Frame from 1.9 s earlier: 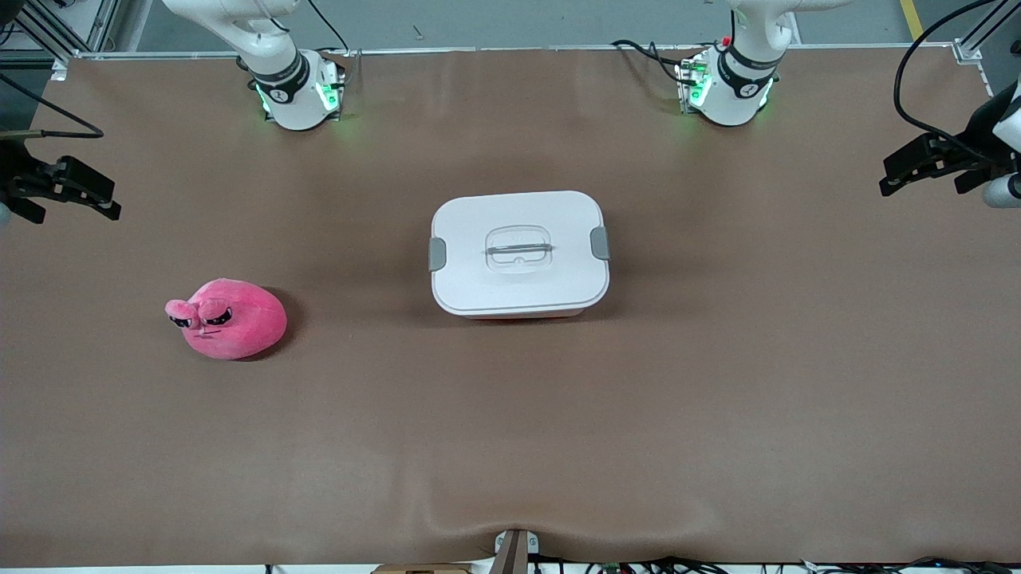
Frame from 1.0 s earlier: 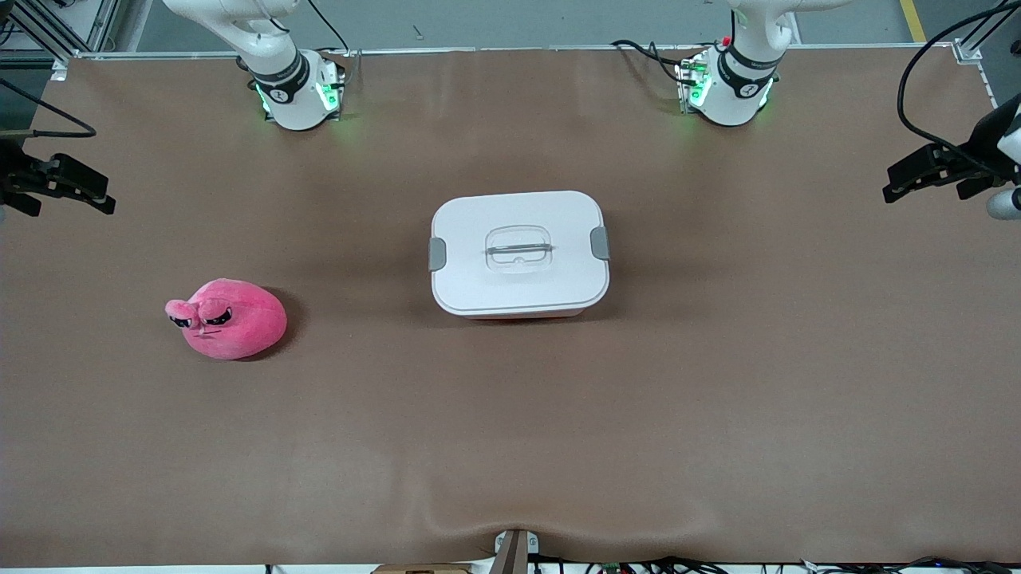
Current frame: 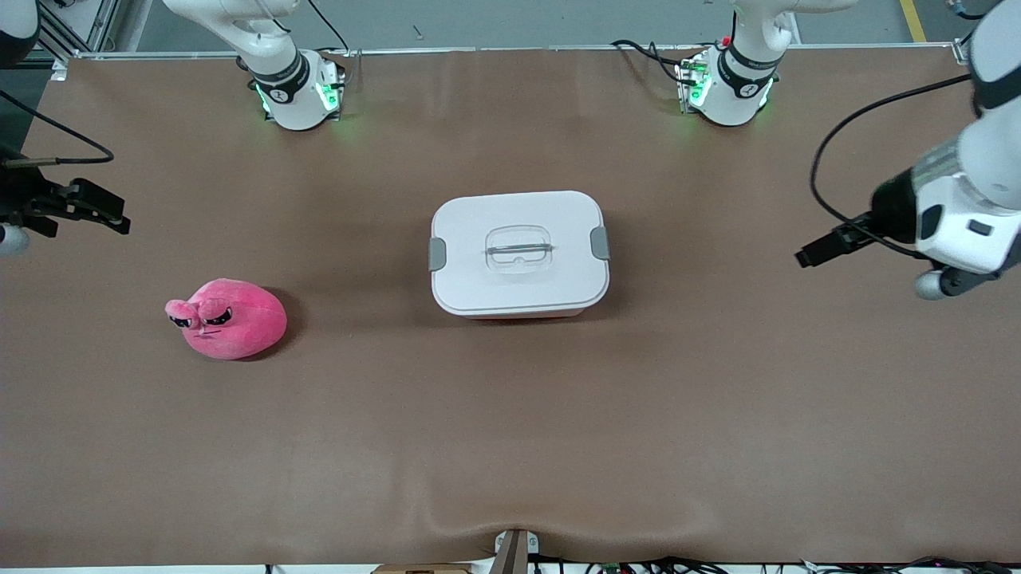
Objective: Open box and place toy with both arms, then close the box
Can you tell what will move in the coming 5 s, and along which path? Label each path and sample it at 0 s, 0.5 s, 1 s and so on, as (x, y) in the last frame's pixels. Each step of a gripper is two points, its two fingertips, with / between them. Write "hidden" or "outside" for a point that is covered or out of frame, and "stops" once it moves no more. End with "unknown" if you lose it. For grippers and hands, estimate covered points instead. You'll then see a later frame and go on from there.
white box lid with grey clips: (518, 252) (518, 252) (518, 252) (518, 252) (518, 252) (518, 252) (518, 252) (518, 252) (520, 258) (520, 258) (537, 274)
robot's left gripper: (803, 261)/(853, 236) (737, 266)/(775, 226) (688, 280)/(715, 232) (608, 293)/(622, 241) (544, 280)/(547, 231) (521, 280)/(521, 234) (520, 278)/(519, 233) (521, 270)/(520, 244) (518, 255)/(518, 252) (517, 254)/(517, 251) (525, 258)/(525, 254)
robot's right gripper: (58, 231)/(125, 228) (99, 259)/(160, 256) (118, 276)/(176, 272) (142, 294)/(196, 291) (160, 302)/(213, 294) (179, 305)/(230, 296) (180, 312)/(231, 303) (187, 313)/(236, 304) (190, 318)/(239, 309) (196, 318)/(234, 312) (213, 316)/(223, 314)

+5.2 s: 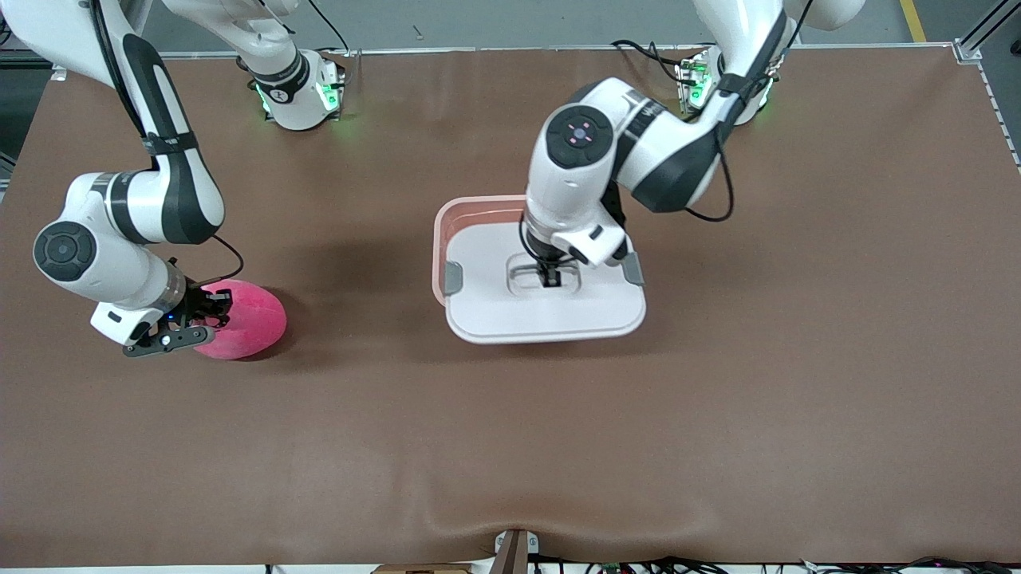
white box lid with grey clips: (544, 281) (638, 323) (682, 301) (725, 278) (760, 262) (767, 264) (765, 264) (764, 263) (764, 263) (764, 263) (719, 267)
pink plush toy: (233, 319) (225, 344) (291, 315) (357, 287) (409, 264) (423, 258) (430, 256) (447, 254) (484, 252) (513, 260) (514, 260)
robot's left gripper: (543, 272)/(543, 268) (636, 313)/(636, 309) (726, 292)/(726, 288) (767, 262)/(767, 258) (770, 261)/(770, 257) (771, 261)/(772, 257) (771, 259)/(772, 256) (771, 259)/(772, 256) (771, 260)/(772, 256) (771, 260)/(771, 256) (722, 262)/(722, 258)
robot's right gripper: (212, 317)/(221, 315) (199, 331)/(206, 328) (281, 327)/(285, 321) (387, 267)/(387, 260) (422, 226)/(422, 221) (441, 220)/(439, 214) (447, 221)/(446, 215) (460, 216)/(458, 211) (490, 207)/(484, 175) (478, 197)/(478, 153) (324, 261)/(353, 210)

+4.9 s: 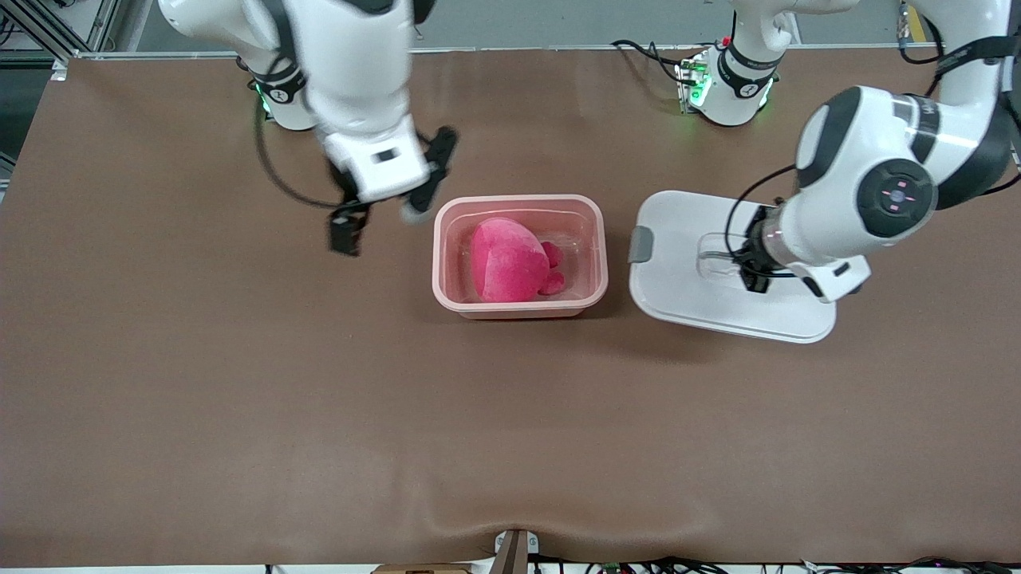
white box lid with grey clips: (732, 266) (649, 269) (569, 256) (540, 251) (524, 248) (522, 246) (524, 249) stops
robot's left gripper: (738, 261)/(738, 257) (648, 265)/(648, 261) (566, 253)/(566, 249) (532, 239)/(532, 235) (521, 241)/(521, 238) (520, 240)/(520, 237) (523, 244)/(523, 240) (526, 247)/(526, 244) (520, 249)/(520, 246) stops
robot's right gripper: (355, 250)/(378, 199) (161, 300)/(215, 252) (77, 282)/(140, 244) (59, 223)/(124, 201) (46, 203)/(110, 198) (71, 195)/(130, 199) stops

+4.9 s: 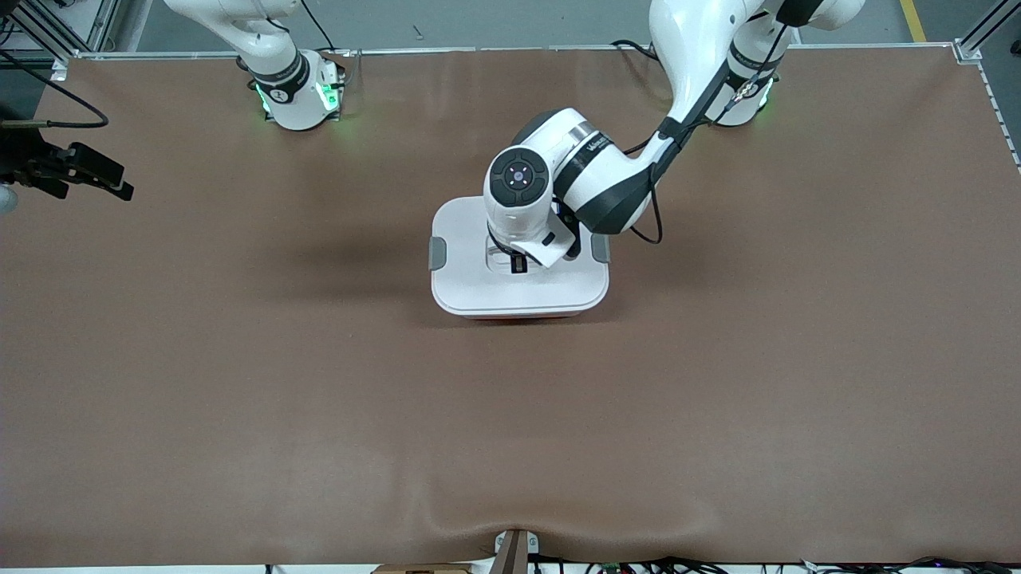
robot's left gripper: (517, 250)/(517, 246) (515, 261)/(514, 237) (532, 280)/(530, 232) (589, 318)/(593, 266) (667, 350)/(682, 299) (757, 346)/(793, 305) (857, 318)/(909, 291) (941, 241)/(1008, 226) (951, 180)/outside (949, 182)/(1019, 172) (942, 188)/(1012, 179)
robot's right gripper: (69, 193)/(129, 195) (69, 193)/(129, 195) (69, 193)/(129, 195) (69, 193)/(129, 194) (70, 193)/(131, 194) (70, 193)/(131, 194) (70, 193)/(131, 194) (69, 193)/(130, 194) (63, 189)/(124, 191) (50, 181)/(113, 183) (48, 178)/(111, 180)

